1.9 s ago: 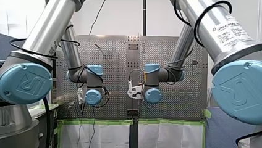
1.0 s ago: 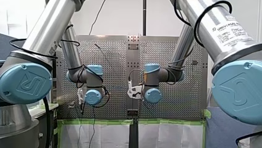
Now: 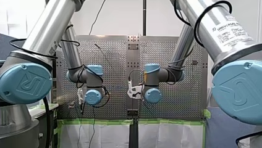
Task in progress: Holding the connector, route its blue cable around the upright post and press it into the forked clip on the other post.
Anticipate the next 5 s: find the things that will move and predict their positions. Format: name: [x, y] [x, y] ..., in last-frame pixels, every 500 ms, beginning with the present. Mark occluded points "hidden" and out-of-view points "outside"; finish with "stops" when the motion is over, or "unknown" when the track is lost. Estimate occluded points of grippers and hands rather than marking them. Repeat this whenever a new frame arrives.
blue cable with connector: [95, 111] [95, 111] [95, 111] [95, 111] [95, 111] [95, 111] [95, 111] [93, 112] [96, 111] [95, 106] [94, 97]
robot's left gripper: [103, 90] [103, 90] [103, 90] [103, 90] [103, 90] [103, 90] [103, 90] [100, 93] [104, 88] [103, 78] [102, 66]
robot's right gripper: [142, 88] [142, 88] [142, 88] [142, 88] [142, 88] [142, 88] [142, 88] [141, 91] [145, 95] [143, 85] [138, 65]

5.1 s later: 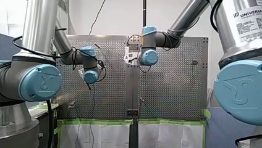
blue cable with connector: [94, 95] [91, 88] [87, 83] [85, 79] [83, 76] [83, 76] [81, 77] [81, 80] [82, 83] [85, 86] [89, 89]
robot's left gripper: [101, 64] [96, 52] [92, 41] [90, 38] [88, 34] [87, 36] [85, 40] [86, 45] [87, 49] [89, 53] [90, 54]
robot's right gripper: [137, 61] [136, 50] [132, 49] [126, 46] [123, 37] [121, 37] [120, 33] [119, 40] [120, 48] [123, 59] [124, 65]

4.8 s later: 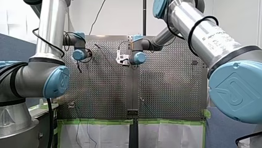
blue cable with connector: [87, 87] [91, 90] [93, 91] [94, 91] [95, 90] [99, 88] [102, 86] stops
robot's right gripper: [123, 62] [127, 70] [136, 76] [144, 81] [155, 87] [161, 99] [164, 119] [166, 124] [163, 111] [159, 107] [158, 108]

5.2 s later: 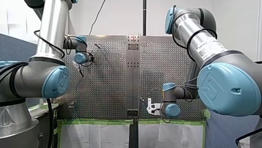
robot's left gripper: [91, 57] [90, 59] [90, 60] [89, 57] [88, 60] [90, 61] [87, 61] [87, 71] [83, 75] [86, 75] [82, 72]

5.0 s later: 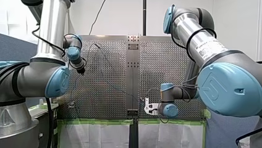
robot's left gripper: [82, 72] [84, 69] [80, 64] [72, 48] [76, 35] [84, 36] [86, 37] [87, 37] [88, 38] [92, 43] [90, 44]
robot's right gripper: [155, 108] [155, 107] [155, 107] [157, 107] [161, 107] stops

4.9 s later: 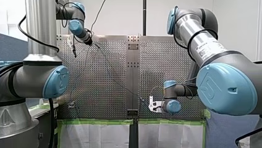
blue cable with connector: [99, 83] [98, 83] [98, 81] [97, 77] [96, 77] [96, 78] [95, 81] stops
robot's left gripper: [90, 42] [90, 47] [89, 46] [86, 36] [89, 32] [90, 39] [90, 46] [91, 50] [89, 51] [89, 52] [91, 50]

